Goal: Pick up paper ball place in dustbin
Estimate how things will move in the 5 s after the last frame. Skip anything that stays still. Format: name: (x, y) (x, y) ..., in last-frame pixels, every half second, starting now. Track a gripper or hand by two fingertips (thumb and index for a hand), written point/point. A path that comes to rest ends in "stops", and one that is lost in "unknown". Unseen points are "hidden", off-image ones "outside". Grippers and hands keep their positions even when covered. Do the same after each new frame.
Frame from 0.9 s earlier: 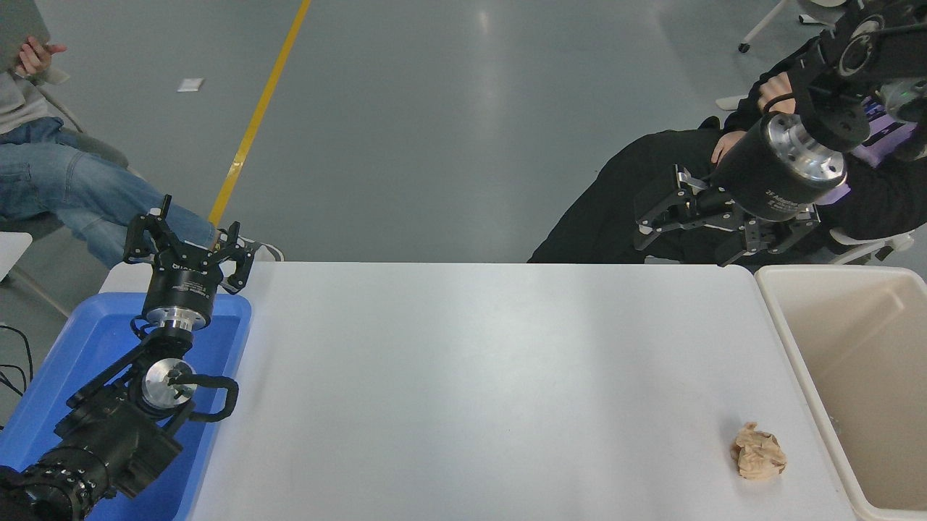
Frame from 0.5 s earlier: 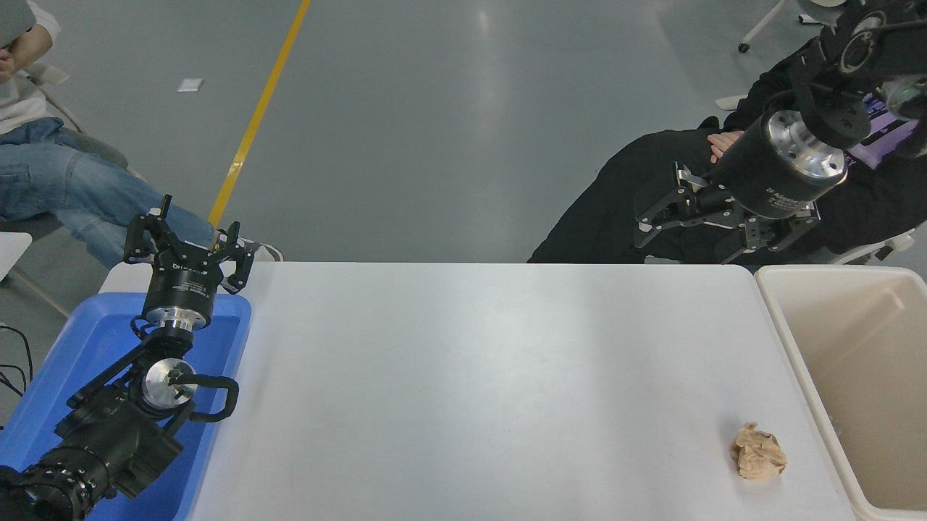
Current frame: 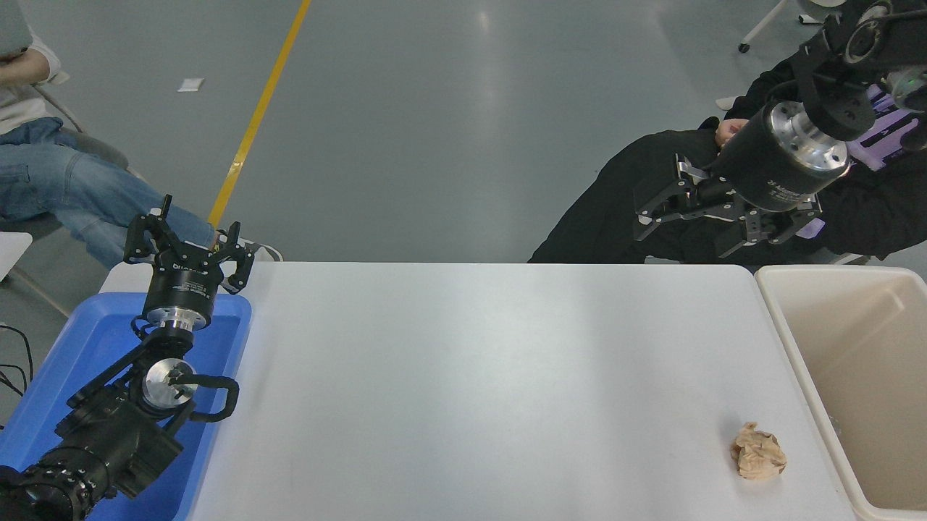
crumpled brown paper ball: (759, 453) (759, 453) (759, 453) (759, 453) (759, 453) (759, 453) (761, 457) (757, 457) (760, 456) (777, 417) (785, 316)
left hand of person in black: (733, 127)/(723, 143) (737, 130)/(726, 146) (740, 133)/(729, 149) (751, 140)/(746, 151) (750, 141)/(745, 152) (751, 140)/(747, 152) (751, 139)/(746, 151) (750, 141)/(746, 151) (749, 140)/(744, 150) (742, 136)/(737, 149) (740, 136)/(737, 150)
hand of person with laptop: outside outside outside outside outside outside outside outside (17, 90)/(1, 100) (17, 123)/(1, 139) (17, 123)/(1, 138)
robot's right gripper: (641, 230)/(716, 245) (641, 231)/(716, 246) (648, 232)/(723, 248) (673, 287)/(747, 298) (726, 358)/(795, 364) (746, 425)/(812, 429) (743, 446)/(808, 452) (754, 453)/(757, 454) (765, 452)/(765, 452) (781, 419)/(781, 419) (789, 324)/(789, 324)

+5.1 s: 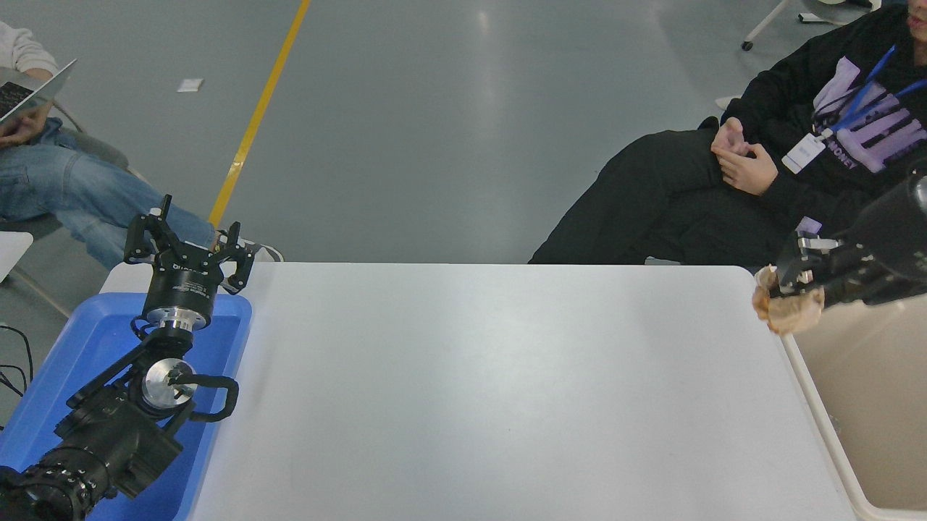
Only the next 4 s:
crumpled brown paper ball: (786, 301) (794, 250) (873, 236) (909, 302) (923, 345) (923, 349) hidden hidden hidden
right hand of person in black: (752, 146)/(717, 151) (752, 148)/(716, 151) (752, 149)/(718, 152) (751, 148)/(717, 151) (741, 147)/(713, 152) (733, 150)/(722, 156) (736, 156)/(723, 165) stops
robot's right gripper: (790, 303)/(790, 303) (798, 246)/(798, 246) (883, 238)/(883, 238) outside outside outside (917, 306)/outside (837, 278)/(901, 311) (735, 212)/(804, 237)

